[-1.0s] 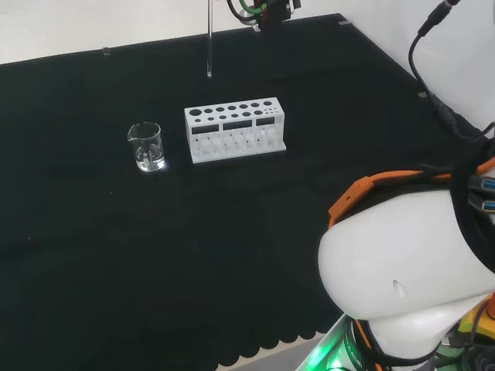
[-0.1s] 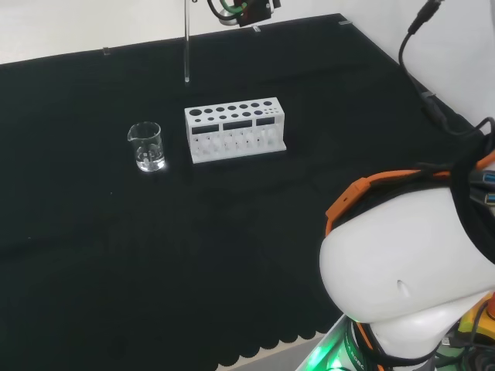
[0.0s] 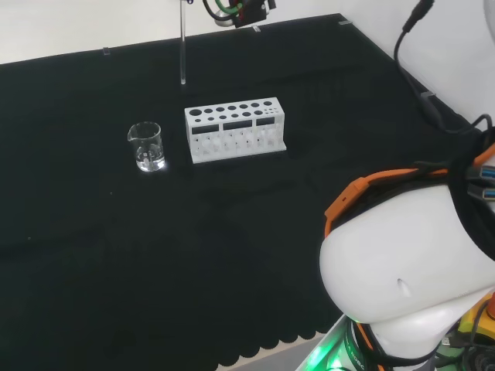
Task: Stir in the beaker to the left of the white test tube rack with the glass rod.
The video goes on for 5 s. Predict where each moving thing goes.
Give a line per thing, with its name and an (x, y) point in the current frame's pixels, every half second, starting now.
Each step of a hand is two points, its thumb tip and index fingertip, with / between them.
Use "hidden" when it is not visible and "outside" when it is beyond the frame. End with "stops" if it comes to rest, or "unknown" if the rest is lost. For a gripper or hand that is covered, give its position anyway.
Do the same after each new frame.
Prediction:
glass rod: (183, 32) (162, 49) (145, 61) (136, 69) (133, 75) (139, 84) (141, 98) (135, 114) (131, 114) (145, 105) (145, 104)
five-fingered robot hand: (185, 0)/(179, 0) (160, 11)/(154, 9) (143, 23)/(137, 22) (133, 32)/(127, 31) (131, 38)/(125, 36) (138, 47)/(132, 48) (140, 61)/(134, 64) (132, 80)/(127, 83) (126, 79)/(121, 83) (144, 67)/(138, 72) (144, 65)/(138, 70)

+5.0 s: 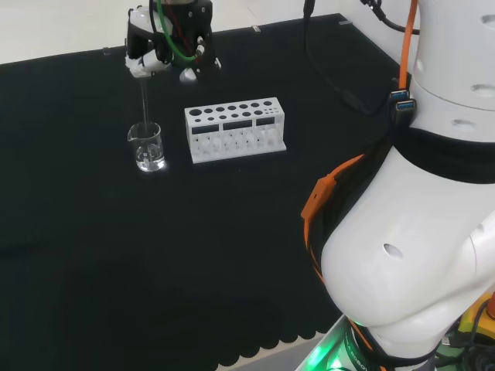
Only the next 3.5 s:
glass rod: (145, 104) (131, 109) (136, 101) (145, 96) (146, 104) (142, 102) (142, 97) (150, 100)
five-fingered robot hand: (144, 65)/(138, 70) (128, 71)/(122, 77) (133, 61)/(128, 67) (144, 55)/(138, 61) (145, 64)/(140, 70) (141, 62)/(136, 69) (141, 57)/(136, 63) (151, 59)/(145, 66)

